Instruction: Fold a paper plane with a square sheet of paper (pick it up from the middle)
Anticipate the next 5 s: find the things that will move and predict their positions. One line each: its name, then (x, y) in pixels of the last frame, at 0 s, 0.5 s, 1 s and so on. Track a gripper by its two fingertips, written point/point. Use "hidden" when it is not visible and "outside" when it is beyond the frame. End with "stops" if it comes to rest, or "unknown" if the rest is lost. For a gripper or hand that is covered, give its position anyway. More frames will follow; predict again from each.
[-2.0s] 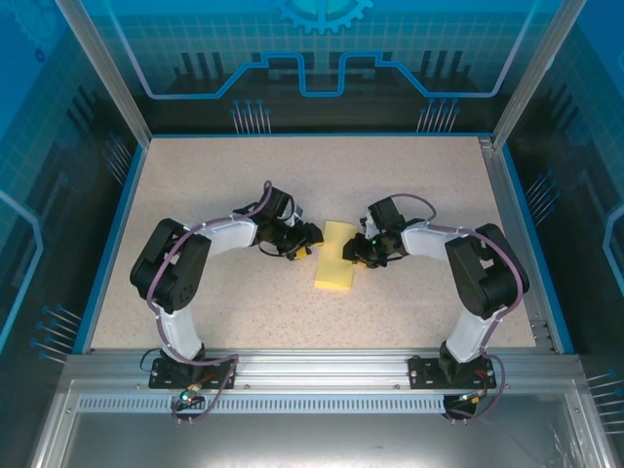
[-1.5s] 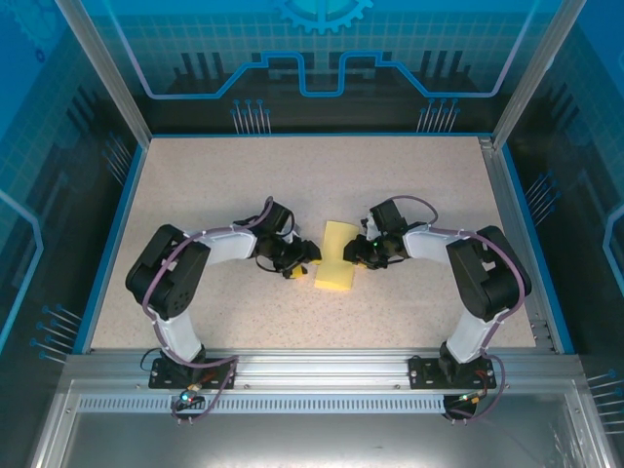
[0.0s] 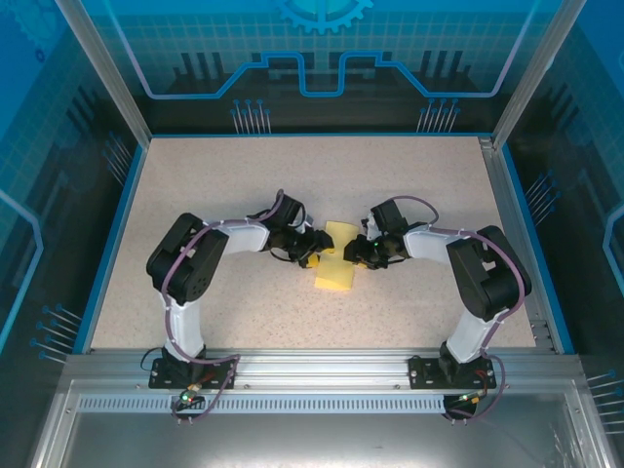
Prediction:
robot's left gripper: (322, 261)/(333, 251) (327, 251)/(332, 246) (329, 249)/(331, 247) (329, 249)/(331, 247) (329, 249)/(331, 247) (330, 248)/(332, 246) (330, 248)/(332, 245) (318, 247)/(331, 236) (321, 273)/(325, 271) (320, 283)/(322, 282) (314, 281)/(317, 280)
robot's right gripper: (345, 259)/(354, 262) (344, 256)/(354, 259) (331, 266)/(348, 263) (312, 278)/(331, 267) (324, 276)/(333, 271) (326, 274)/(334, 269) (331, 272)/(331, 272) (342, 268)/(342, 268) (348, 267)/(348, 267) (346, 268)/(346, 268) (344, 264)/(344, 264)

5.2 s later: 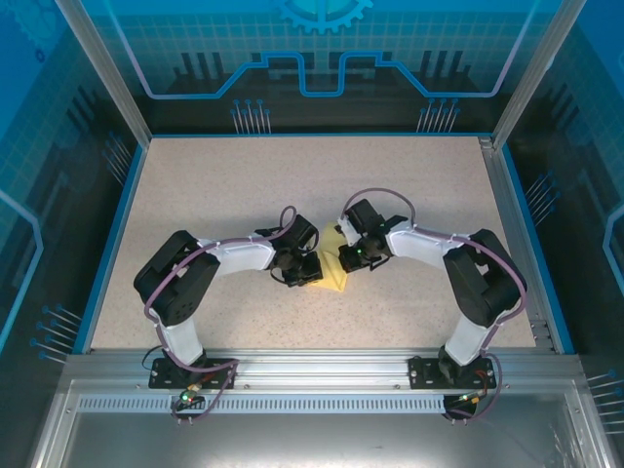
robot's left gripper: (314, 280)/(317, 279) (314, 280)/(317, 279) (313, 280)/(316, 279) (313, 280)/(316, 279) (313, 280)/(316, 279) (313, 280)/(317, 279) (322, 255)/(322, 255) (331, 256)/(331, 256) (330, 262)/(330, 261) stops
robot's right gripper: (345, 264)/(345, 264) (346, 263)/(346, 263) (347, 263)/(347, 263) (347, 264)/(347, 264) (347, 263)/(347, 263) (347, 263)/(347, 263) (346, 263)/(346, 263) (346, 263)/(346, 263) (346, 263)/(346, 263) (346, 255)/(355, 253) (331, 274)/(331, 274)

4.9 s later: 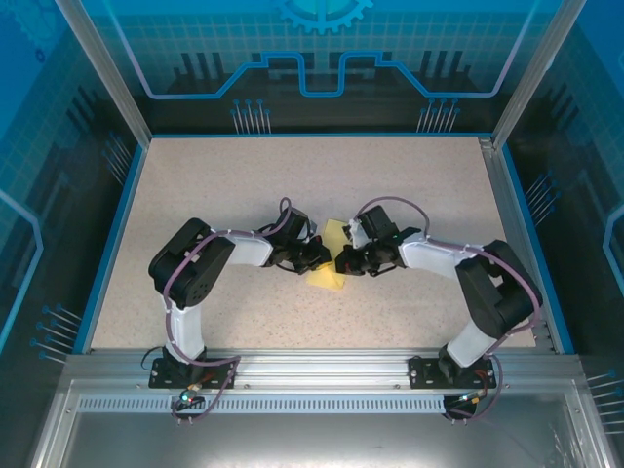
robot's right gripper: (336, 270)/(336, 270) (326, 274)/(326, 274) (329, 274)/(329, 274) (333, 277)/(333, 277) (333, 279)/(333, 279) (336, 285)/(336, 285) (339, 287)/(339, 287) (342, 290)/(342, 290) (345, 293)/(345, 293) (340, 282)/(341, 282) (340, 284)/(340, 284)

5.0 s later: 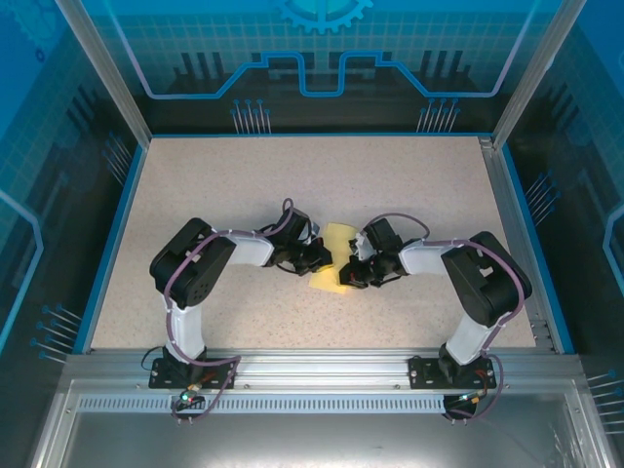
robot's left gripper: (331, 265)/(332, 265) (328, 259)/(328, 259) (318, 248)/(318, 248) (329, 248)/(329, 247) (328, 261)/(328, 261) stops
robot's right gripper: (340, 284)/(340, 284) (340, 283)/(340, 283) (339, 283)/(339, 283) (339, 283)/(339, 283) (339, 282)/(340, 282) (328, 276)/(329, 276) (332, 281)/(333, 281) (338, 287)/(339, 287) (342, 289)/(345, 290) (346, 262)/(355, 267) (343, 262)/(350, 266)

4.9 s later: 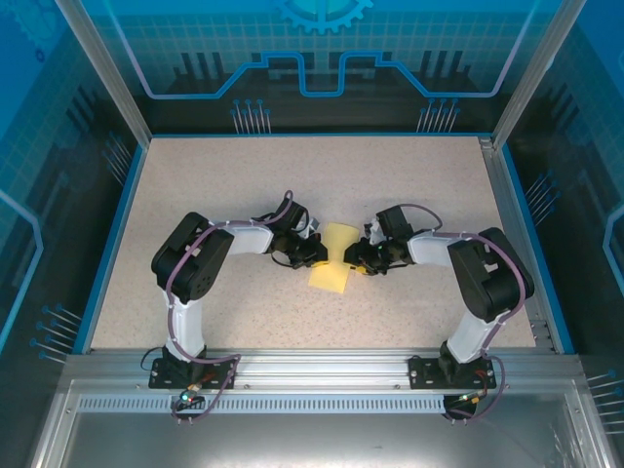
yellow folded paper: (334, 257) (333, 257) (333, 256) (337, 250) (359, 220) (349, 247) (340, 262) (337, 261) stops
robot's left gripper: (327, 262)/(327, 262) (327, 261)/(327, 261) (327, 256)/(327, 256) (316, 245)/(316, 245) (295, 232)/(297, 231) (267, 236)/(271, 234) (250, 240)/(256, 236) (279, 247)/(286, 243) (300, 244)/(307, 241) (311, 239)/(317, 236) (316, 238)/(321, 235)
robot's right gripper: (344, 262)/(351, 267) (341, 260)/(348, 264) (340, 260)/(345, 262) (341, 257)/(341, 257) (365, 231)/(365, 231) (382, 239)/(382, 239) (315, 272)/(331, 269) (332, 272)/(335, 273) (326, 275)/(328, 277) (322, 265)/(328, 268) (350, 270)/(361, 274)

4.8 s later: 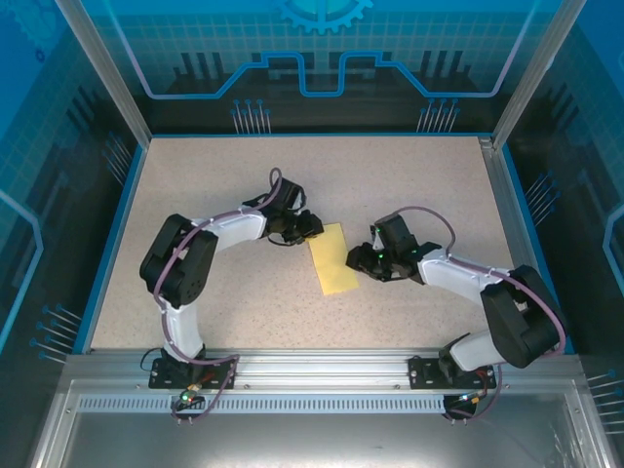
robot's left gripper: (315, 236)/(321, 233) (313, 243)/(318, 241) (313, 244)/(318, 241) (313, 244)/(318, 241) (313, 244)/(318, 241) (313, 244)/(318, 241) (313, 243)/(318, 241) (313, 245)/(319, 242) (312, 246)/(320, 241) (319, 263)/(326, 259) (321, 260)/(329, 256)
robot's right gripper: (348, 263)/(357, 267) (349, 278)/(361, 283) (348, 278)/(359, 284) (344, 271)/(355, 277) (334, 284)/(346, 292) (334, 274)/(346, 283) (336, 253)/(347, 261) (338, 259)/(345, 263) (338, 265)/(339, 266) stops

